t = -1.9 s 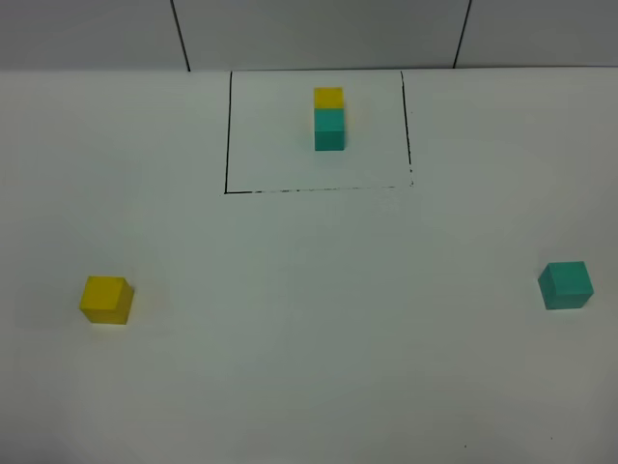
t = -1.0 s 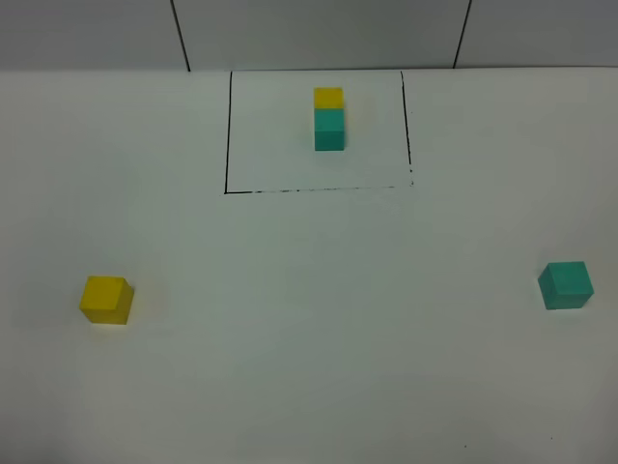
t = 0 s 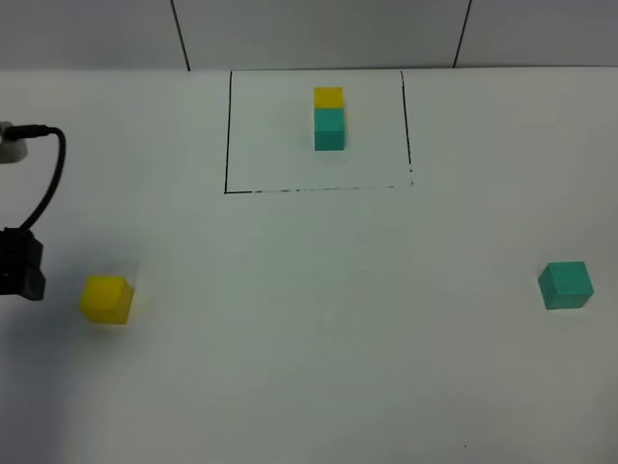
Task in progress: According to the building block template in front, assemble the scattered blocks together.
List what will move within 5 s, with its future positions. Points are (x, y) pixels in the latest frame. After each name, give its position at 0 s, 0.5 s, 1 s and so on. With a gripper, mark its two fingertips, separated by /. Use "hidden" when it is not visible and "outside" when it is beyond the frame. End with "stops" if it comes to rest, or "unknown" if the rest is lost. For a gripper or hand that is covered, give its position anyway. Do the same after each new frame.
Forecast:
yellow block: (107, 300) (107, 300) (107, 300) (109, 287) (130, 262) (237, 206) (289, 224) stops
left gripper: (0, 298)/(37, 298) (25, 302)/(81, 303) (50, 305)/(125, 308) (73, 289)/(129, 298) (111, 260)/(140, 276) (228, 209)/(240, 230) (288, 219)/(284, 249) (289, 222)/(285, 252) (291, 207)/(288, 248) (261, 175)/(279, 193) (71, 117)/(147, 140)

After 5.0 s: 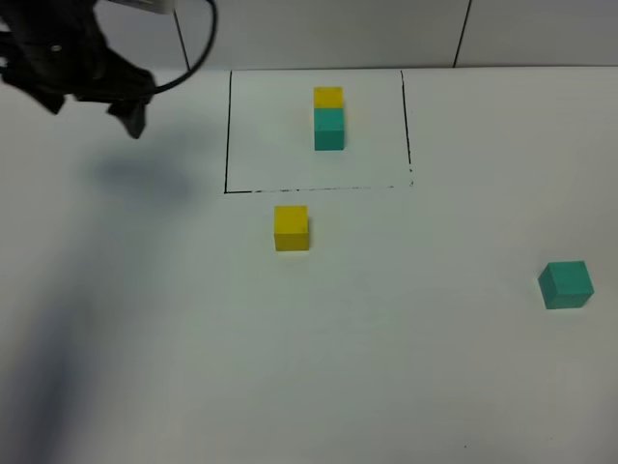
left gripper: (55, 112)/(136, 136) (0, 150)/(6, 154) outside outside outside outside outside outside outside outside outside

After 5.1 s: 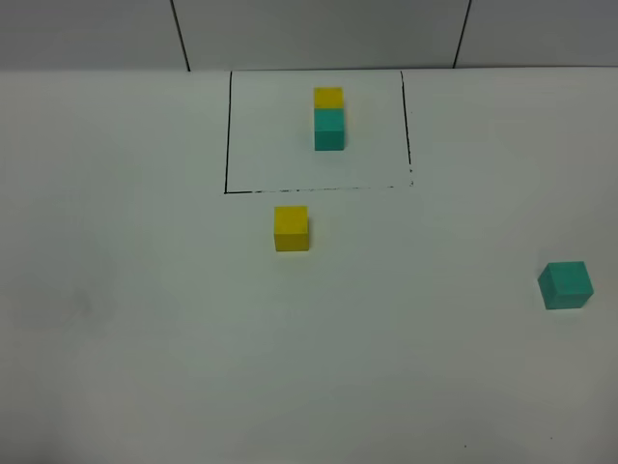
teal block: (566, 285) (566, 285) (566, 285) (566, 285) (566, 285) (558, 277) (501, 245) (424, 217) (393, 217) (360, 216) (338, 226)
right gripper: outside outside (590, 306)/(616, 301) (544, 288)/(616, 278) (535, 305)/(607, 296) (536, 300)/(582, 289) (496, 275)/(517, 250) (432, 254)/(439, 220) (412, 250)/(408, 216) (379, 246)/(375, 212) (355, 253)/(352, 219)

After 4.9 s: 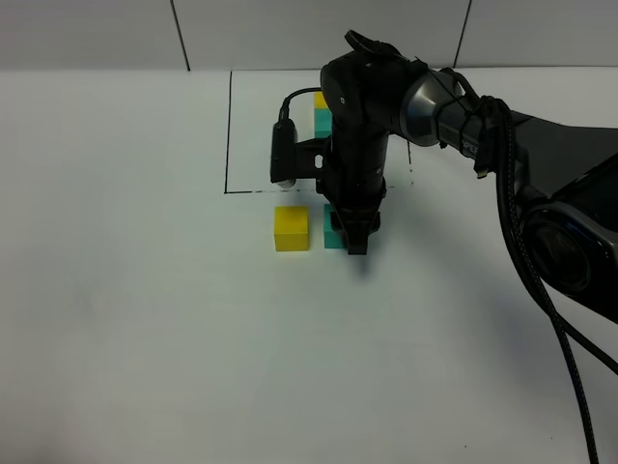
teal block: (341, 226) (330, 227) stops
right gripper: (357, 252)/(354, 218) (347, 254)/(344, 220) (345, 254)/(342, 220) (342, 255)/(339, 222) (345, 257)/(341, 221) (346, 259)/(344, 217) (357, 255)/(359, 213) (379, 245)/(390, 211) (401, 234)/(421, 208) (372, 238)/(386, 203) (323, 249)/(326, 199)

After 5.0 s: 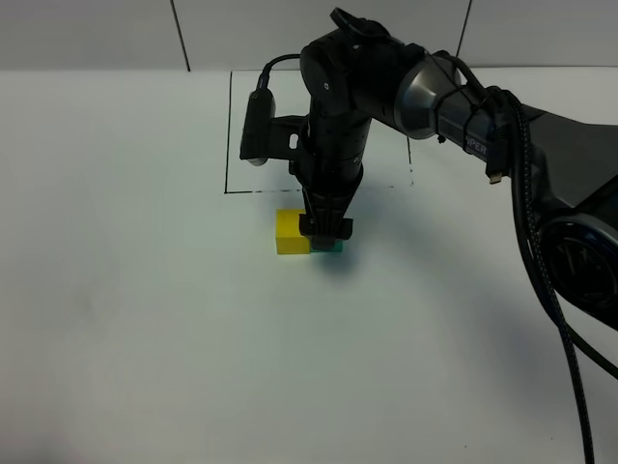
yellow block: (293, 231) (293, 231) (293, 231) (293, 230) (296, 224) hidden hidden hidden (323, 224) stops
teal block: (326, 229) (326, 229) (326, 229) (327, 229) (329, 228) (325, 227) (315, 240) (325, 251) stops
right gripper: (323, 248)/(326, 198) (317, 258)/(319, 206) (312, 266)/(314, 214) (312, 265)/(315, 220) (307, 254)/(324, 217) (302, 228)/(339, 215) (295, 237)/(335, 236) (305, 251)/(345, 249) (297, 253)/(350, 251) (286, 222)/(376, 212) (401, 166)/(489, 160)

